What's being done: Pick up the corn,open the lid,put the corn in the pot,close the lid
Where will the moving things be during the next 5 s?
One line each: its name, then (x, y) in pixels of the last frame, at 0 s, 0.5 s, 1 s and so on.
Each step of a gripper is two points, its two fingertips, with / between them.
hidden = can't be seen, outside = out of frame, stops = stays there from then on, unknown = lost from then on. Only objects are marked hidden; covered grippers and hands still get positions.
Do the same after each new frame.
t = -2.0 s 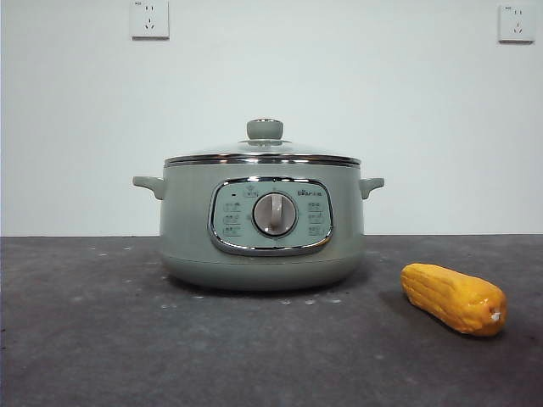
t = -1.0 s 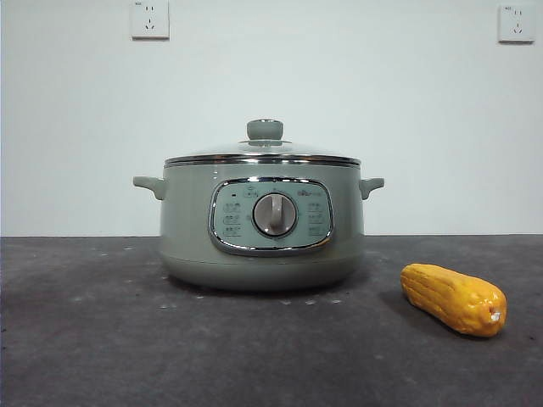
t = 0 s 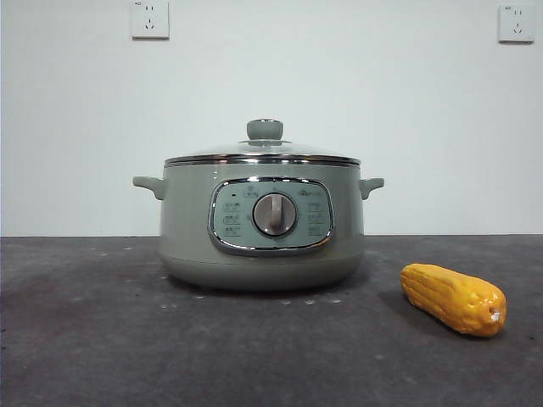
yellow corn cob: (455, 299) (455, 299) (455, 299) (456, 299) (453, 239) (512, 28) hidden hidden hidden hidden (532, 3)
glass pot lid with green knob: (263, 148) (263, 148) (263, 148) (263, 148) (263, 148) (263, 148) (263, 148) (263, 148) (263, 148) (261, 141) (221, 28)
left gripper: outside outside outside outside outside outside (236, 110)/(285, 100) (242, 135)/(290, 128) (250, 136)/(285, 133) (249, 132)/(283, 130) outside
right gripper: outside (440, 137)/(521, 172) (421, 227)/(500, 244) (423, 287)/(473, 284) (429, 227)/(464, 221) (496, 14)/(530, 7) outside outside outside outside outside

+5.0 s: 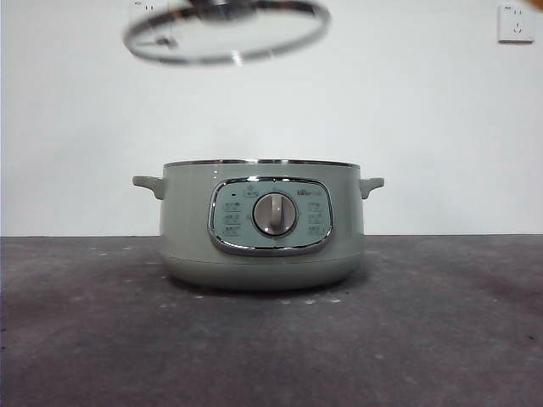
yellow corn cob: (540, 2) (343, 34) hidden hidden hidden hidden hidden hidden hidden hidden hidden
glass pot lid with green knob: (227, 29) (89, 0) hidden hidden hidden (115, 36) (182, 66) (243, 115) (258, 142) (261, 147) (261, 148)
left gripper: outside outside outside outside outside outside (208, 62)/(243, 55) (230, 95)/(265, 90) (246, 127)/(280, 125) (248, 133)/(282, 131) (249, 134)/(283, 132)
right gripper: outside (329, 23)/(358, 33) (266, 156)/(293, 161) (256, 198)/(283, 200) (244, 171)/(296, 181) outside outside outside outside outside outside

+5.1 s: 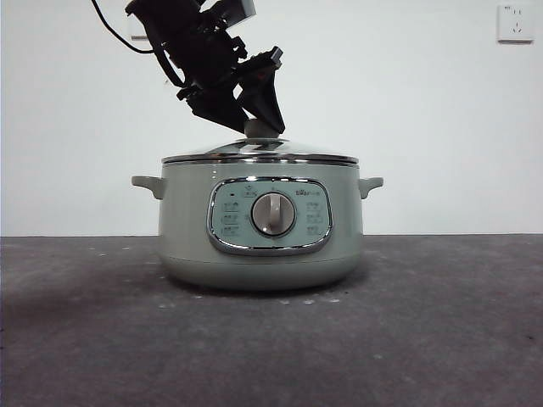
left gripper: (249, 134)/(283, 132) (248, 120)/(287, 112) outside outside outside outside outside outside outside outside outside

